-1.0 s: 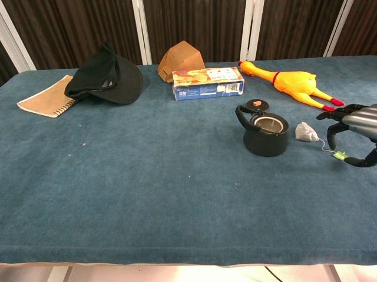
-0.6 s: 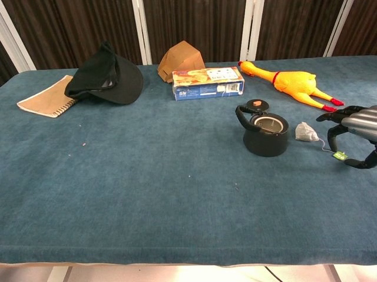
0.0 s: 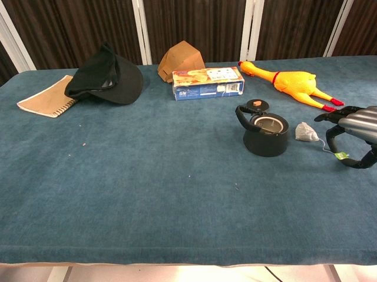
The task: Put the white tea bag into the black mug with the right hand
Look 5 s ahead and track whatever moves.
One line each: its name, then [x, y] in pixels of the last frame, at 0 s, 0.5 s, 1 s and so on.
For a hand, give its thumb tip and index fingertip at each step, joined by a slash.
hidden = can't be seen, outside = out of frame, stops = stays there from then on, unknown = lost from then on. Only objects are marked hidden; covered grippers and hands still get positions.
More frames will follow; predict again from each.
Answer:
white tea bag: [306, 133] [306, 133] [306, 133] [306, 133] [310, 138] [308, 126] [283, 118] [286, 118] [282, 117] [267, 122] [269, 123]
right robot hand: [343, 160]/[336, 152] [346, 160]/[340, 153] [349, 148]/[344, 141] [346, 115]/[341, 107] [341, 82]/[336, 73] [328, 57]/[323, 47] [309, 43]/[304, 33] [296, 47]/[292, 38] [287, 52]/[283, 42] [282, 67]/[277, 57] [302, 94]/[295, 83]

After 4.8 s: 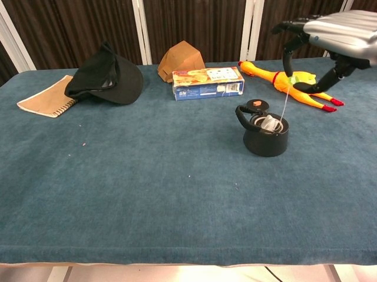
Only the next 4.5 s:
right robot hand: [295, 86]/[290, 76] [312, 106]/[303, 95] [319, 116]/[303, 105] [307, 104]/[287, 102] [295, 101]/[275, 107] [290, 113]/[271, 119] [289, 118]/[272, 126] [295, 109]/[275, 115] [301, 98]/[277, 102] outside

